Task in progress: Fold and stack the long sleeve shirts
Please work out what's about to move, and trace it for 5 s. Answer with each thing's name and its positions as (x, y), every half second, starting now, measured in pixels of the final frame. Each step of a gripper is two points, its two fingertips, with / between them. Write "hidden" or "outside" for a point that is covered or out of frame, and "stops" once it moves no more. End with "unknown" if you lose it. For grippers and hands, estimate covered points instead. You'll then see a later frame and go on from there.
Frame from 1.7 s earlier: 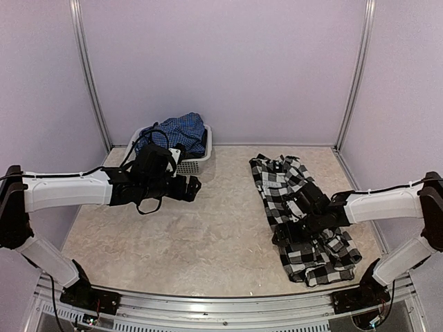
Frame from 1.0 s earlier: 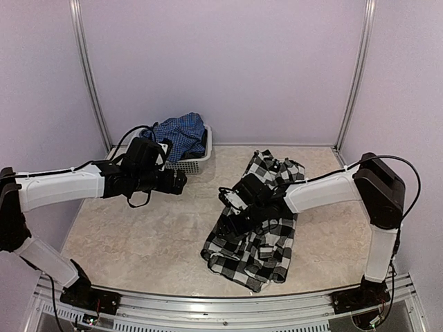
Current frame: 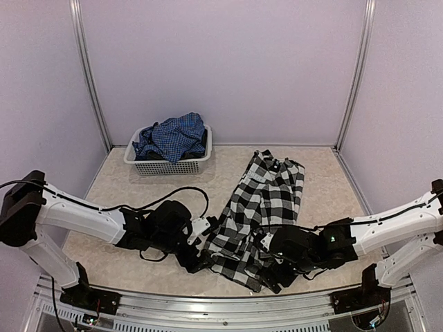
black and white plaid shirt: (259, 221) (259, 221) (261, 222) (261, 226) (262, 224) (264, 216) (265, 211) stops
robot's left gripper: (201, 243)/(214, 264) (208, 246)/(214, 271) (218, 256)/(218, 261) (215, 278)/(215, 279) (231, 211)/(231, 212) (241, 200)/(242, 201) (230, 197)/(236, 199) (211, 168)/(229, 173) (214, 201)/(226, 220) (232, 215)/(236, 237) (229, 226)/(231, 244)
robot's right gripper: (260, 282)/(280, 261) (263, 286)/(282, 267) (265, 279)/(269, 275) (267, 287)/(268, 287) (284, 241)/(285, 241) (294, 217)/(294, 217) (290, 209)/(301, 207) (291, 189)/(311, 185) (273, 243)/(293, 230) (278, 257)/(297, 245) (279, 260)/(294, 250)

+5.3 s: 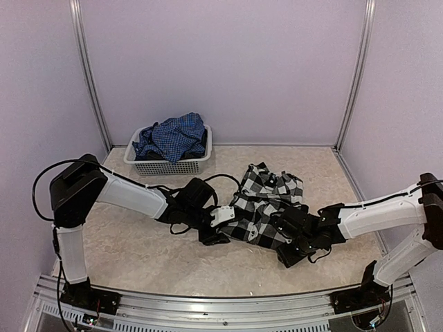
black and white plaid shirt: (265, 211) (265, 211) (266, 211) (259, 227) (256, 233) (251, 227) (247, 223) (245, 216) (241, 208) (237, 201) (237, 201)
robot's left gripper: (227, 226)/(228, 242) (226, 224)/(227, 240) (227, 230)/(228, 236) (217, 248)/(217, 249) (219, 243)/(219, 244) (214, 225)/(214, 226) (226, 202)/(226, 203) (225, 185)/(225, 186) (221, 183)/(224, 183) (203, 174)/(222, 176) (207, 153)/(223, 153)
robot's right gripper: (279, 258)/(294, 249) (276, 254)/(294, 242) (279, 254)/(287, 248) (272, 269)/(272, 269) (271, 267)/(271, 267) (275, 249)/(276, 249) (277, 228)/(277, 228) (274, 205)/(277, 207) (274, 193)/(279, 195) (277, 189)/(285, 190) (269, 171)/(278, 171)

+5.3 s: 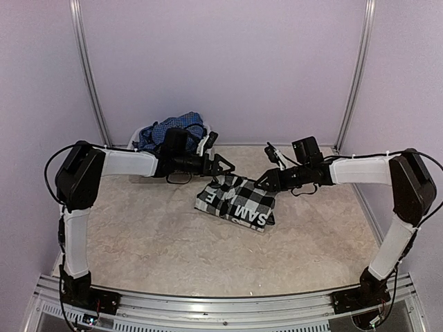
black and white plaid shirt: (237, 201) (237, 199) (235, 198) (234, 199) (233, 199) (229, 197) (228, 197) (228, 197) (228, 198) (230, 197) (266, 174)
robot's left gripper: (222, 171)/(234, 169) (220, 187)/(233, 185) (211, 182)/(227, 180) (224, 167)/(237, 165) (219, 181)/(233, 179) (209, 174)/(225, 174) (223, 171)/(241, 176) (208, 195)/(227, 200) (207, 197)/(225, 202) (208, 197)/(226, 202) (200, 186)/(220, 191)
robot's right gripper: (255, 185)/(262, 185) (256, 195)/(262, 196) (261, 176)/(268, 176) (247, 194)/(253, 193) (246, 205)/(252, 204) (255, 188)/(267, 184) (258, 190)/(272, 188) (255, 193)/(269, 197) (248, 191)/(257, 196) (243, 198)/(246, 202) (271, 178)/(272, 179)

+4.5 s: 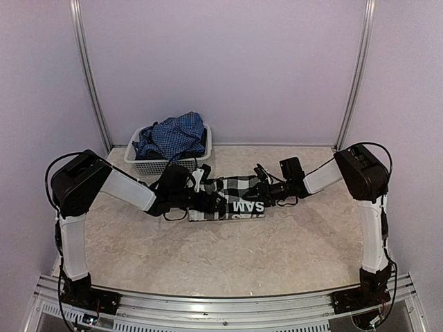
black and white plaid shirt: (227, 199) (263, 176) (311, 169) (296, 181) (270, 179) (285, 176) (308, 182) (276, 196) (261, 203) (260, 204) (257, 208)
robot's left gripper: (208, 197)/(226, 202) (200, 186)/(220, 191) (183, 162)/(207, 167) (177, 166)/(201, 171) (160, 166)/(184, 168) (159, 169)/(183, 170) (158, 173)/(182, 174) (157, 175)/(181, 176) (152, 175)/(177, 176) stops
robot's right gripper: (243, 198)/(246, 202) (271, 178)/(272, 179) (321, 150)/(323, 150) (283, 188)/(285, 187) (253, 192)/(254, 191) (319, 142)/(322, 142) (292, 184)/(293, 182) (245, 216)/(250, 210) (225, 232)/(244, 213) (237, 191)/(258, 181) (248, 199)/(263, 194)

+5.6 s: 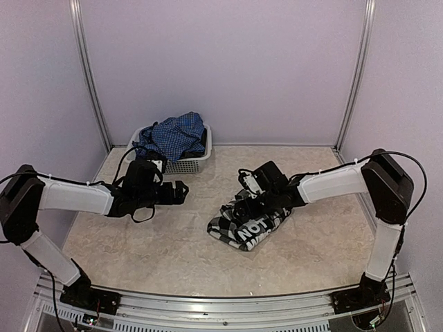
robot's left gripper: (164, 190)/(188, 189) (213, 203)/(229, 200) (221, 207)/(235, 204) (227, 209)/(229, 209) (238, 200)/(239, 200) (228, 204)/(228, 204) (215, 224)/(215, 224) (222, 226)/(227, 226) (223, 206)/(233, 205) (227, 213)/(236, 213) (230, 211)/(239, 211)
robot's right gripper: (235, 214)/(256, 205) (252, 191)/(276, 186) (258, 203)/(281, 197) (258, 203)/(280, 198) (264, 191)/(288, 186) (265, 193)/(288, 188) (257, 207)/(276, 201) (262, 212)/(281, 205) (266, 212)/(285, 202) stops

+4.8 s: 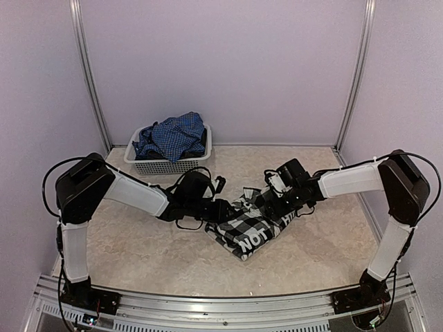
robot's left gripper: (228, 215)/(236, 214) (229, 214)/(238, 216) (233, 215)/(242, 219) (238, 215)/(246, 219) (231, 211)/(238, 212) (238, 210)/(240, 210) (236, 208)/(236, 208) (233, 199)/(233, 199) (235, 205)/(240, 206) (231, 221)/(238, 224) (221, 233)/(228, 238)
robot's right gripper: (267, 213)/(285, 203) (268, 210)/(287, 200) (272, 205)/(292, 195) (261, 202)/(279, 194) (260, 220)/(274, 214) (261, 221)/(274, 215) (260, 221)/(276, 214) (261, 222)/(277, 214) (262, 223)/(278, 215) (265, 224)/(281, 215) (266, 225)/(282, 216)

